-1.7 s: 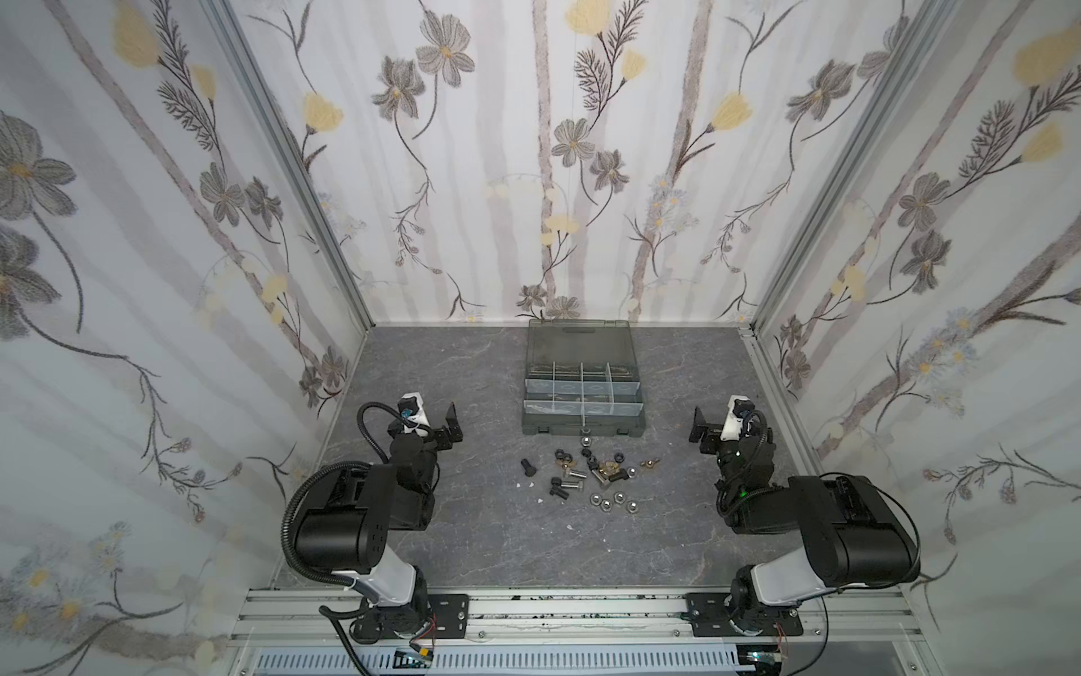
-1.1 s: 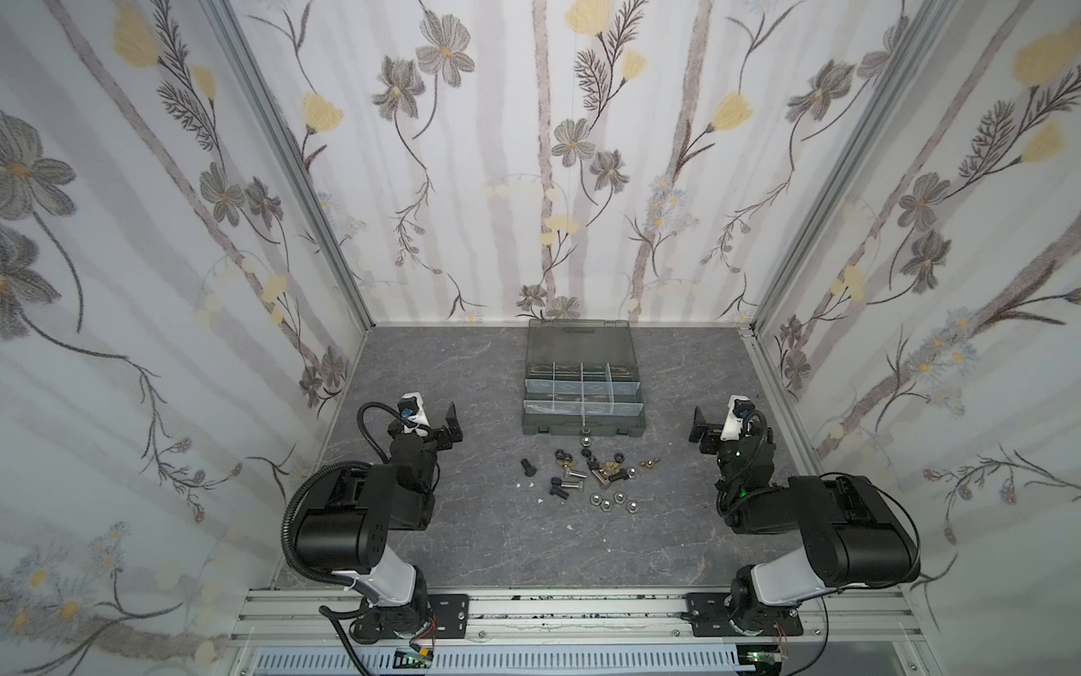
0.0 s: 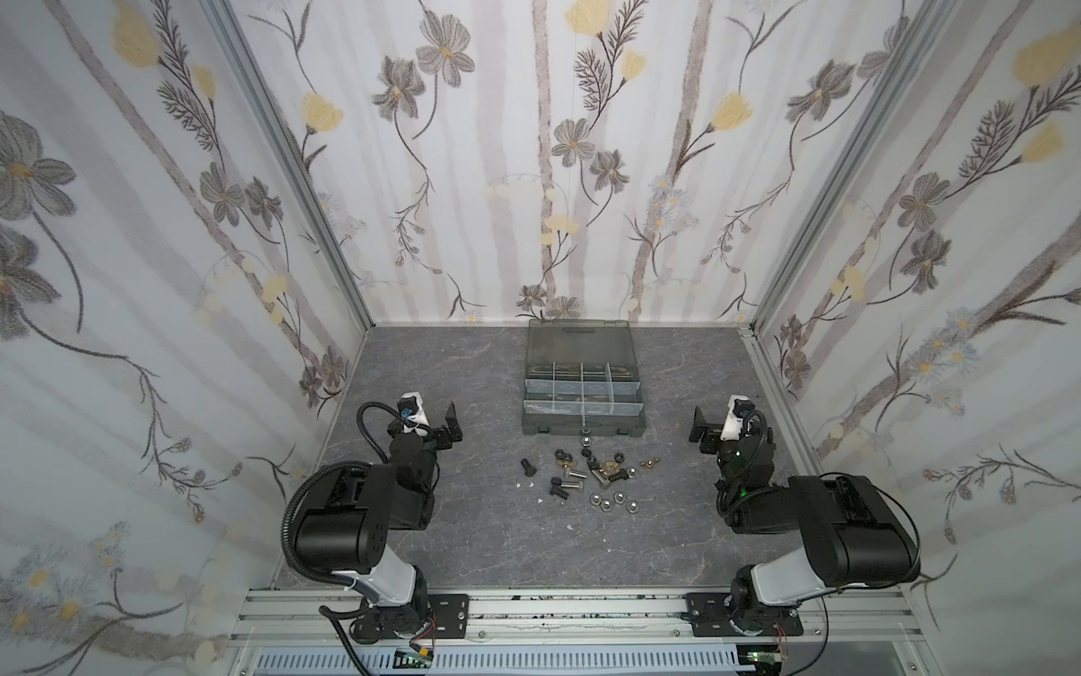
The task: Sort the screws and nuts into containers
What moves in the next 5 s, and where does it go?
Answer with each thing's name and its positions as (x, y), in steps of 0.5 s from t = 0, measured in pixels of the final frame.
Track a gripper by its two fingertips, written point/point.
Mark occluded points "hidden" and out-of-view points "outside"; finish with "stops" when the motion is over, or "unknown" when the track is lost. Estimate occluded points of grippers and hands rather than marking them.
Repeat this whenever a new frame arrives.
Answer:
left gripper: (451, 404)/(454, 404) (455, 370)/(458, 370) (466, 357)/(470, 357) (478, 360)/(483, 360) (485, 368)/(490, 370) (488, 372)/(494, 375) stops
right gripper: (696, 407)/(699, 407) (703, 369)/(707, 369) (678, 386)/(683, 382) (649, 425)/(655, 417) (639, 455)/(645, 447) (640, 465)/(649, 457) (642, 468)/(652, 460) (644, 466)/(652, 460) (644, 461)/(650, 456) (643, 430)/(649, 425) (631, 397)/(638, 392)

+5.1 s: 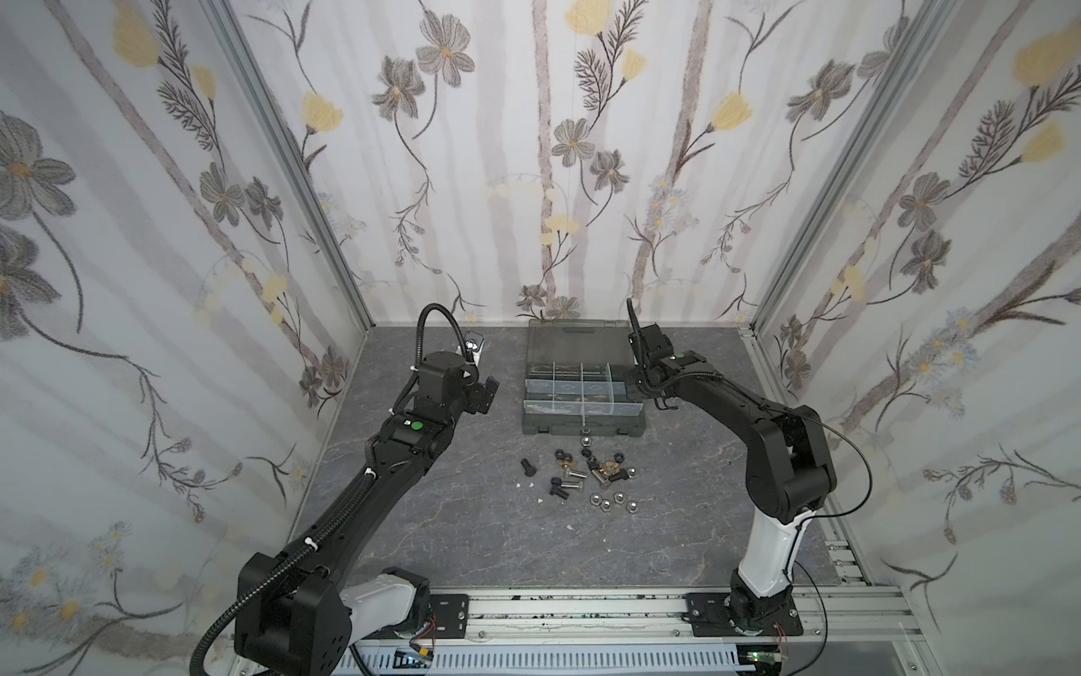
right gripper: (628, 392)/(635, 387) (625, 395)/(632, 390) (622, 397)/(631, 392) (625, 405)/(633, 397) (613, 454)/(621, 446) (608, 477)/(618, 468) (613, 485)/(622, 475) (616, 480)/(623, 470) stops

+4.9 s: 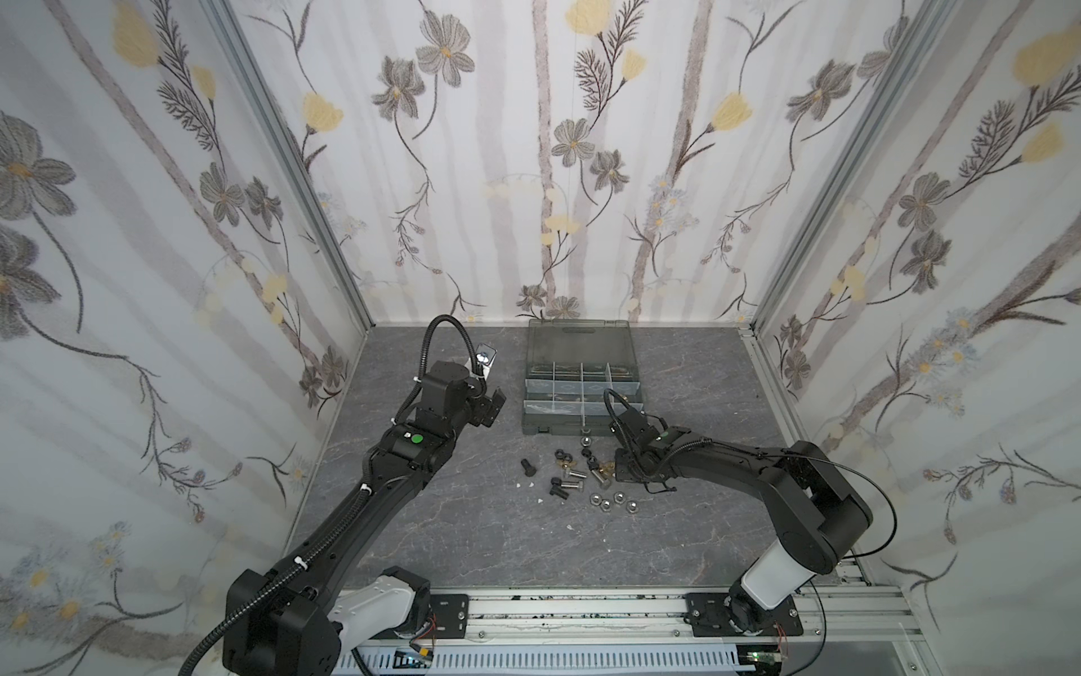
right gripper: (618, 478)/(623, 472) (619, 451)/(624, 444) (620, 423)/(625, 417) (619, 412)/(626, 405) (620, 413)/(628, 405) (609, 436)/(618, 427) (588, 476)/(598, 468) (586, 488)/(596, 479) (589, 485)/(599, 478) (593, 483)/(601, 477) (590, 471)/(597, 464)

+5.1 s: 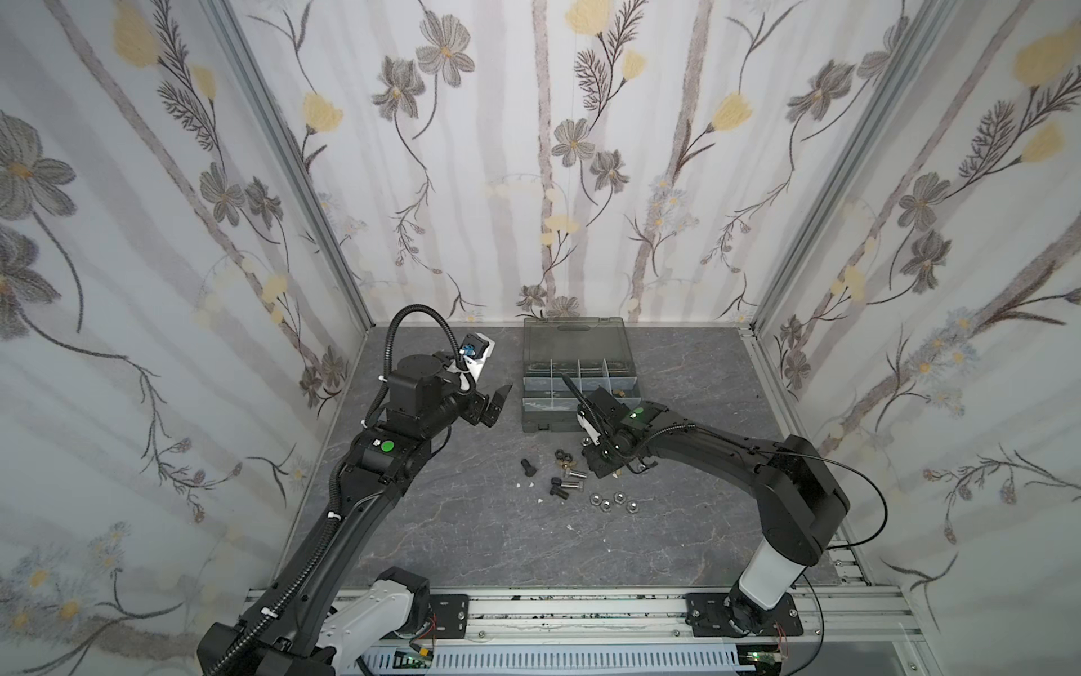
right gripper: (589, 465)/(596, 458) (569, 428)/(576, 422) (553, 401)/(560, 395) (555, 410)/(563, 404) (558, 411)/(566, 404) (585, 421)/(594, 413) (622, 442)/(630, 435) (617, 453)/(627, 448) (613, 457)/(623, 452) (612, 460)/(622, 455) (610, 449)/(619, 443)

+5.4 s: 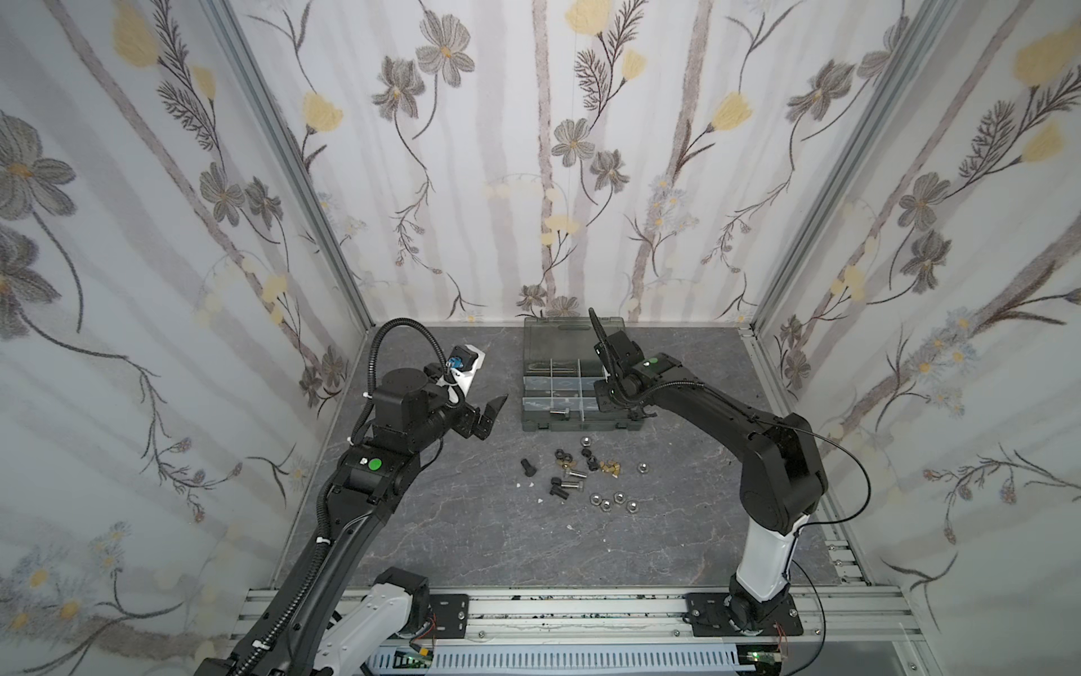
right gripper: (598, 404)/(606, 399) (584, 387)/(593, 382) (598, 392)/(607, 386) (611, 397)/(621, 390) (623, 427)/(633, 419) (633, 473)/(644, 465) (633, 470)/(642, 465) (621, 436)/(628, 431) (588, 392)/(595, 387) (573, 388)/(581, 383) (563, 394)/(573, 389)

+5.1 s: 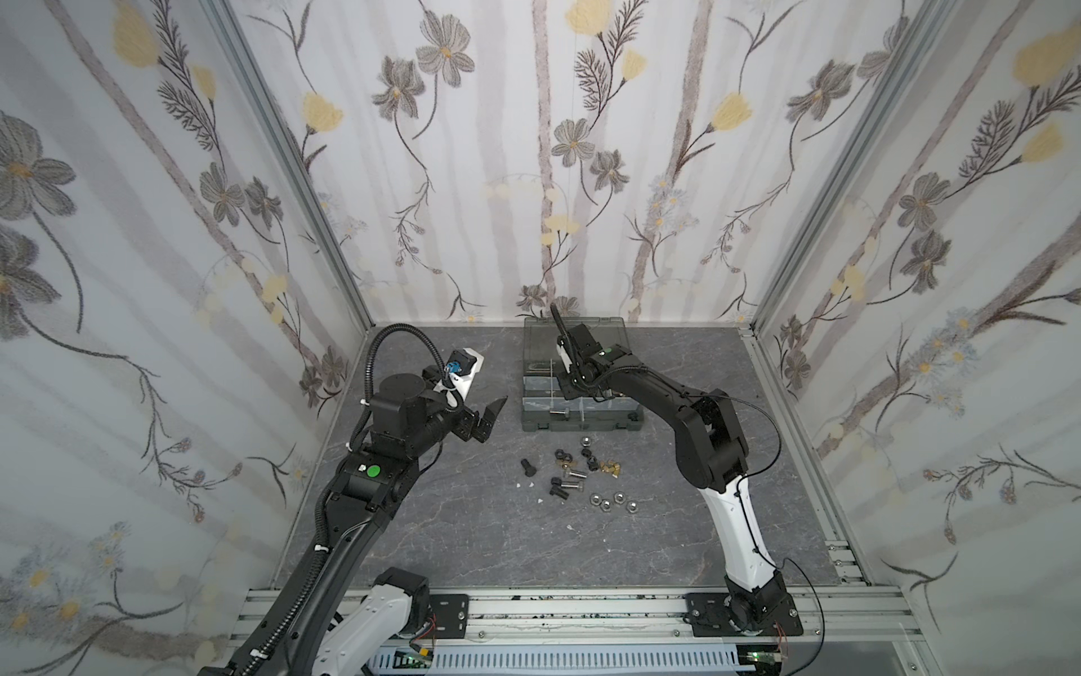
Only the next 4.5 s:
brass wing nut: (613, 468) (613, 468) (613, 468) (613, 468) hidden hidden hidden hidden hidden (627, 392)
right gripper: (561, 395)/(571, 390) (579, 420)/(589, 414) (597, 445)/(607, 438) (608, 464)/(618, 457) (609, 470)/(618, 464) (617, 461)/(623, 455) (625, 415)/(632, 410) (623, 391)/(629, 386) stops

